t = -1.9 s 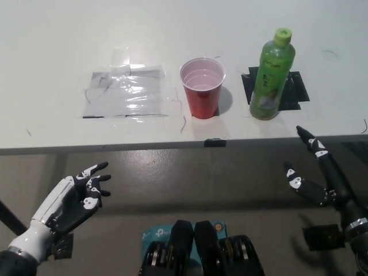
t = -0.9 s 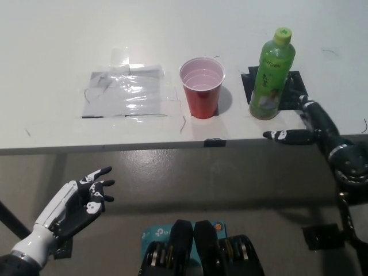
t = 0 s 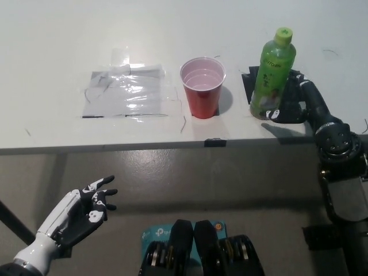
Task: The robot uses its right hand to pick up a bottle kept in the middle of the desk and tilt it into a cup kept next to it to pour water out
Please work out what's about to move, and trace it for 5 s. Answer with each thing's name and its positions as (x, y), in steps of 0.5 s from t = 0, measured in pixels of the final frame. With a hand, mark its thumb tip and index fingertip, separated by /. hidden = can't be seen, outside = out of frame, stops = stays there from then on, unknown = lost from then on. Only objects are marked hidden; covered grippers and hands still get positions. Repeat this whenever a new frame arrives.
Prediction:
green tea bottle: (273, 75) (273, 75) (266, 74) (262, 72) (258, 67) (268, 57) (283, 50) (257, 47) (242, 45) (235, 31) (231, 20)
left robot hand: (105, 191)/(114, 177) (108, 193)/(116, 179) (111, 200)/(120, 186) (113, 205)/(122, 191) (114, 206)/(124, 193) (114, 205)/(124, 193) (113, 202)/(124, 191) (112, 201)/(124, 190) (112, 197)/(125, 186) (112, 194)/(123, 184) (112, 194)/(124, 184)
right robot hand: (266, 114)/(286, 70) (252, 108)/(282, 70) (246, 103)/(276, 69) (240, 98)/(270, 68) (235, 84)/(269, 63) (249, 79)/(278, 51) (284, 77)/(292, 40) (269, 70)/(267, 35) (261, 60)/(251, 29) (261, 37)/(243, 11) (256, 17)/(235, 2)

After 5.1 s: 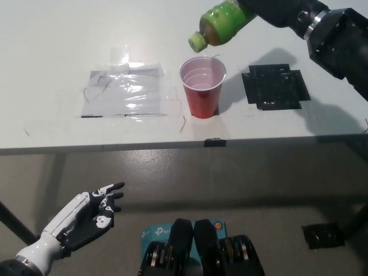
green tea bottle: (230, 18) (225, 22) (227, 15) (233, 39) (246, 58) (243, 73) (256, 75) (245, 75) (241, 74) (243, 74) (238, 92)
left robot hand: (113, 194)/(124, 183) (112, 193)/(124, 182) (110, 195)/(122, 184) (110, 203)/(121, 192) (110, 205)/(122, 193) (111, 207)/(122, 195) (109, 205)/(120, 192) (103, 208)/(113, 195) (103, 209)/(113, 195) (103, 212)/(113, 198) (103, 214)/(112, 200)
right robot hand: (255, 14)/(233, 1) (251, 16)/(228, 1) (256, 17)/(235, 0) (242, 62)/(245, 28) (232, 82)/(254, 52) (224, 94)/(252, 68) (247, 100)/(263, 65) (237, 102)/(253, 62) (242, 109)/(248, 53) (244, 108)/(251, 56) (251, 117)/(266, 56)

